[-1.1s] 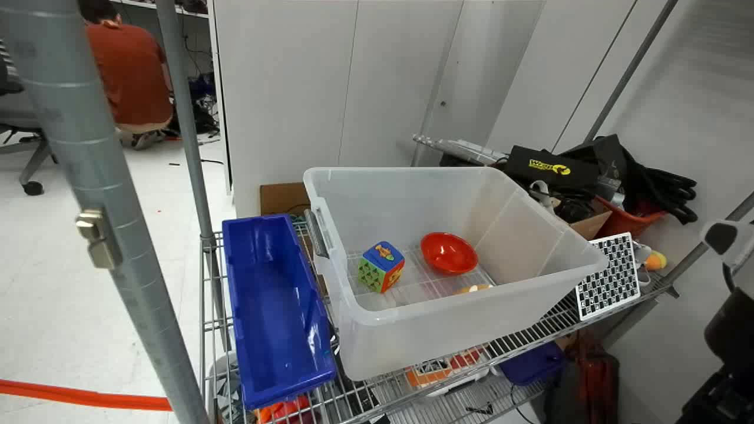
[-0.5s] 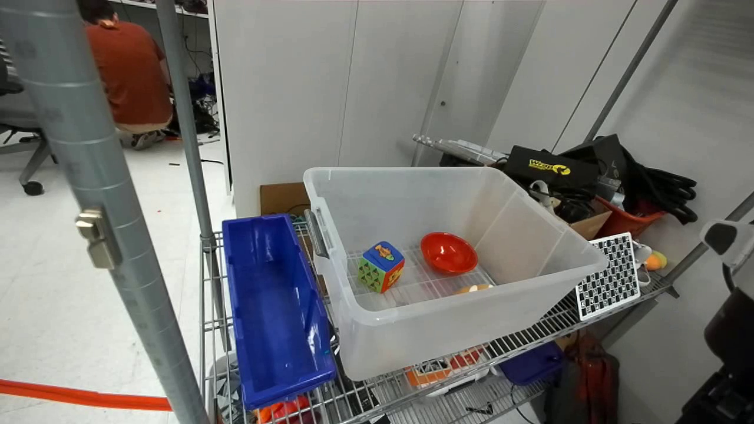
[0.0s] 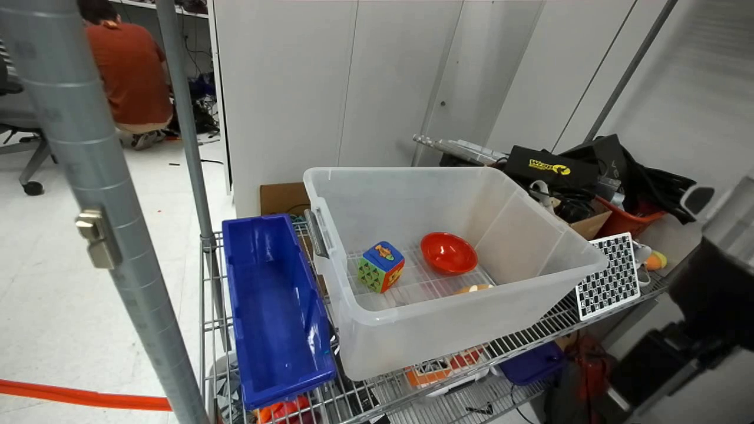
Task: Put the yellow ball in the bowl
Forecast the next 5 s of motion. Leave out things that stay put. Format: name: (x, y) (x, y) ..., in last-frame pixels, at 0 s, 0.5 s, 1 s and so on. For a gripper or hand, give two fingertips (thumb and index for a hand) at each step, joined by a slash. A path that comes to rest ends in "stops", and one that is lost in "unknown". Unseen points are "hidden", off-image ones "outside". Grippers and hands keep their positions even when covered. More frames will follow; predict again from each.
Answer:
operator's hand: outside outside (724, 211)/(687, 219) (688, 255)/(658, 274) (701, 270)/(672, 307) (706, 297)/(677, 331) (707, 332)/(677, 347) (728, 320)/(689, 365) (715, 308)/(676, 345) (700, 298)/(668, 326) (684, 288)/(659, 306)
gripper: (658, 385)/(609, 411) (544, 266)/(495, 259) (478, 223)/(435, 207) (440, 239)/(403, 222) (436, 291)/(399, 280) (442, 312)/(403, 313) (423, 319)/(386, 327) (398, 328)/(360, 333) (379, 335)/(360, 334) (404, 322)/(394, 322) (450, 237)/(441, 235)

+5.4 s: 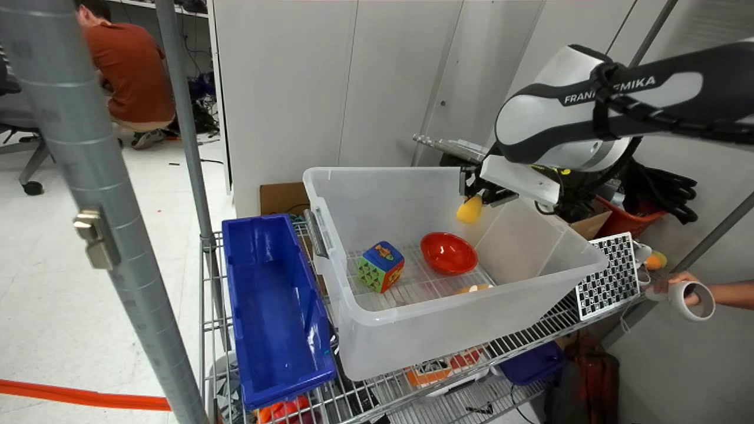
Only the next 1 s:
yellow ball: (470, 210) (458, 234) (448, 256)
operator's hand: (672, 280)/(653, 291) (672, 292)/(652, 307) (672, 303)/(652, 322)
gripper: (473, 210)/(466, 207) (463, 235)/(456, 233) (454, 252)/(443, 249)

